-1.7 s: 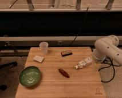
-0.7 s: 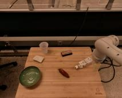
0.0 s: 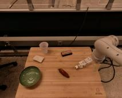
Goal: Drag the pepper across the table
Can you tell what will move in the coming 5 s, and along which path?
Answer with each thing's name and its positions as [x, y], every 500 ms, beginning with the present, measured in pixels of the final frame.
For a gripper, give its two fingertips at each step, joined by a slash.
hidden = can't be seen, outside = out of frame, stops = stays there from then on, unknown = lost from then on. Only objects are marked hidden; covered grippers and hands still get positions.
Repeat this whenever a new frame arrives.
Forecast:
robot's right gripper: [94, 71]/[90, 57] [90, 71]/[86, 57] [86, 71]/[82, 58] [83, 71]/[80, 58] [81, 71]/[77, 58] [78, 72]/[74, 59] [76, 73]/[72, 60] [74, 74]/[71, 62] [73, 75]/[69, 62] [71, 76]/[68, 63] [70, 76]/[67, 64]

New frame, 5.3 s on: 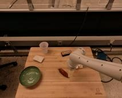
robot's right gripper: [69, 76]/[66, 64] [68, 76]/[66, 64] [67, 77]/[65, 65] [67, 77]/[65, 65] [66, 77]/[65, 65] [66, 77]/[65, 65] stops

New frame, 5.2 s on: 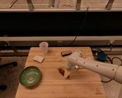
dark red pepper: [64, 73] [64, 72] [63, 71] [63, 71] [64, 70] [64, 70] [65, 70] [66, 70] [67, 70] [67, 70] [68, 70]
robot's right gripper: [65, 77]/[66, 65] [65, 77]/[66, 65] [65, 76]/[66, 65] [66, 75]/[66, 67] [67, 72]/[67, 70] [67, 72]/[68, 70] [68, 72]/[68, 70] [69, 72]/[69, 70] [70, 72]/[70, 70] [71, 72]/[71, 70] [71, 71]/[71, 70]

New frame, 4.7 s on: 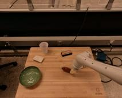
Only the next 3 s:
dark red pepper: [68, 70] [68, 70] [69, 70] [69, 70] [70, 70] stops
robot's right gripper: [71, 71]/[71, 70] [71, 71]/[72, 70] [72, 71]/[72, 70] [73, 71]/[73, 70] [73, 71]/[73, 70] stops

